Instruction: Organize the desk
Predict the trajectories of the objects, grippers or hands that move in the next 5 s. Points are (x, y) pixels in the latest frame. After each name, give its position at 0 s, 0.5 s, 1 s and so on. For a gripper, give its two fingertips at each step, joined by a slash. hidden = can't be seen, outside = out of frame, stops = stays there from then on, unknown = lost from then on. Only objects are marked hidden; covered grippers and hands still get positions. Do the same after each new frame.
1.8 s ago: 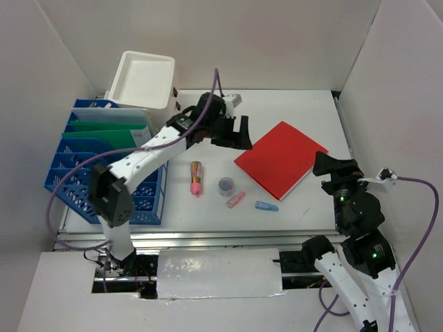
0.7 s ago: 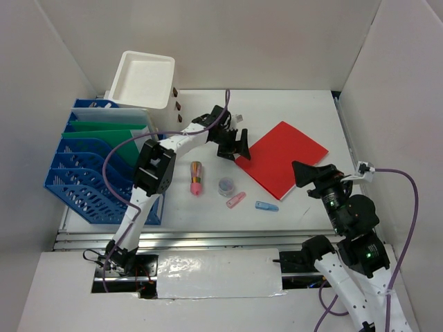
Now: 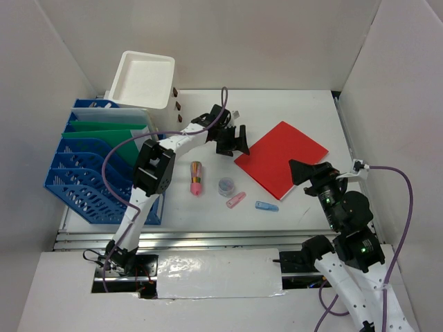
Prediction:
red folder: (281, 160) (284, 162) (284, 162) (284, 162) (284, 162) (284, 161) (285, 159) (286, 155) (288, 152) (284, 138) (280, 127)
robot's left gripper: (232, 156)/(248, 154) (240, 161)/(255, 159) (236, 152)/(256, 150) (262, 185)/(281, 178) (273, 198)/(289, 187) (278, 195)/(293, 184) (281, 189)/(294, 178) (277, 184)/(287, 173) (278, 176)/(278, 176) (286, 150)/(286, 150) (281, 133)/(281, 133)
robot's right gripper: (291, 158)/(307, 166) (290, 157)/(305, 165) (292, 157)/(307, 165) (306, 157)/(319, 168) (312, 158)/(324, 168) (317, 160)/(330, 170) (318, 161)/(330, 171) (315, 163)/(328, 171) (315, 163)/(327, 171) (313, 159)/(325, 171) (299, 154)/(306, 171)

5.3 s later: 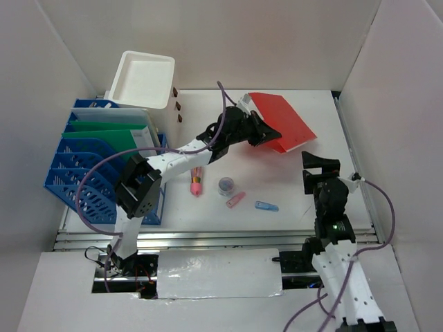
red folder: (279, 122) (280, 114) (282, 119) (284, 125) (288, 126) (280, 118) (238, 121) (180, 135) (139, 128) (114, 116) (107, 121)
robot's left gripper: (279, 134)/(279, 134) (276, 128)/(276, 128) (276, 133)/(276, 133) (277, 140)/(277, 140) (274, 142)/(278, 140) (220, 144)/(242, 140) (146, 145)/(174, 148) (63, 183)/(90, 172) (58, 193)/(83, 177) (61, 193)/(86, 177) (62, 193)/(87, 177)
robot's right gripper: (305, 151)/(305, 170) (305, 147)/(298, 164) (304, 140)/(294, 157) (305, 134)/(297, 147) (302, 135)/(301, 138) (305, 120)/(305, 122) (258, 136)/(260, 133) (211, 155)/(212, 151) (175, 134)/(175, 130) (156, 124)/(155, 120) (144, 130)/(143, 126)

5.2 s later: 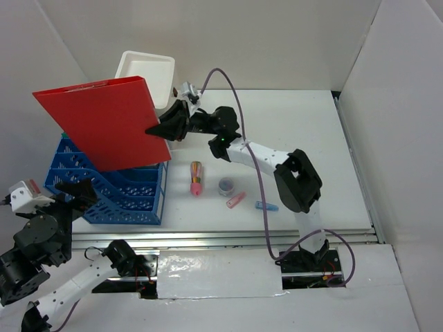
red folder: (105, 123) (111, 112) (105, 111) (101, 118) (102, 127) (101, 136) (100, 141) (101, 148) (107, 160) stops
robot's left gripper: (63, 192)/(89, 177) (61, 193)/(85, 178) (62, 193)/(86, 178) (64, 193)/(88, 178) (66, 191)/(91, 178) (68, 190)/(93, 178) (69, 189)/(94, 179) (70, 189)/(95, 179) (70, 189)/(96, 179) (70, 187)/(97, 176) (91, 159)/(121, 152)
robot's right gripper: (146, 130)/(146, 126) (157, 117)/(157, 112) (148, 121)/(148, 117) (137, 121)/(137, 118) (136, 132)/(136, 129) (132, 144)/(132, 141) (131, 146)/(131, 142) (135, 160)/(135, 152) (141, 170)/(142, 147) (174, 141)/(188, 119) (217, 131)/(237, 126)

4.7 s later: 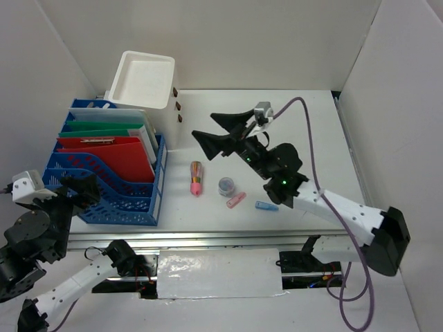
robot's left gripper: (67, 184)/(95, 172) (111, 140)/(143, 137) (177, 94)/(207, 98) (160, 91)/(184, 88) (146, 93)/(172, 91) (140, 95)/(167, 92) (142, 96)/(169, 94) (147, 97)/(173, 97) (152, 98)/(176, 98) stops
robot's right gripper: (194, 130)/(211, 114) (224, 134)/(244, 132) (241, 134)/(259, 140) (221, 112)/(233, 120) (193, 82)/(197, 94) (185, 89)/(189, 98) (178, 92)/(180, 101) (177, 90)/(178, 97) (176, 89)/(176, 95) (177, 93)/(177, 93) (186, 95)/(186, 95)

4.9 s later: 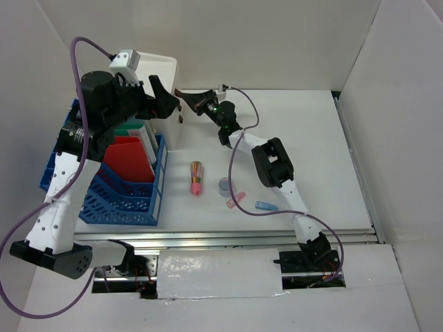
pink-capped tube of colored pens: (196, 178) (196, 178) (196, 178) (196, 178) (196, 178) (196, 178) (196, 178) (195, 177) (199, 113) (186, 89) (185, 90)
white drawer with brown handle: (149, 88) (161, 87) (173, 89) stops
robot's left gripper: (154, 98)/(178, 99) (153, 98)/(178, 99) (154, 98)/(178, 99) (158, 103)/(183, 103) (188, 139)/(215, 143) (184, 174)/(207, 173) (187, 181)/(205, 179) (189, 182)/(202, 181) (195, 117)/(210, 119) (177, 87)/(191, 90) (182, 77)/(195, 81)
robot's right gripper: (183, 95)/(183, 95) (196, 95)/(196, 95) (209, 95)/(209, 95) (220, 87)/(221, 98) (250, 85)/(262, 98) (280, 117)/(297, 123) (278, 129)/(295, 131) (279, 132)/(296, 133) (279, 133)/(297, 132) (267, 133)/(284, 132) (268, 136)/(285, 133)

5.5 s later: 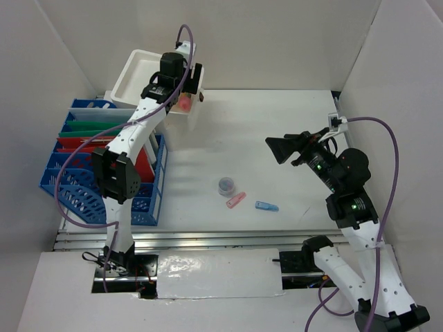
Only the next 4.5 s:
white drawer with brown handle: (174, 89) (174, 89) (174, 89) (174, 89) (173, 89) (163, 88) (153, 88) stops
robot's left gripper: (173, 76)/(194, 81) (181, 68)/(198, 72) (217, 92)/(217, 92) (207, 100)/(207, 100) (199, 94)/(199, 94) (190, 92)/(190, 92) (180, 91)/(180, 91) (177, 95)/(194, 100) (185, 90)/(210, 95) (135, 119)/(165, 119)
robot's right gripper: (267, 136)/(285, 133) (266, 136)/(284, 133) (267, 135)/(285, 133) (267, 134)/(284, 132) (265, 135)/(283, 134) (265, 136)/(282, 134) (264, 136)/(281, 134) (261, 133)/(277, 133) (250, 120)/(263, 127) (207, 106)/(212, 119)

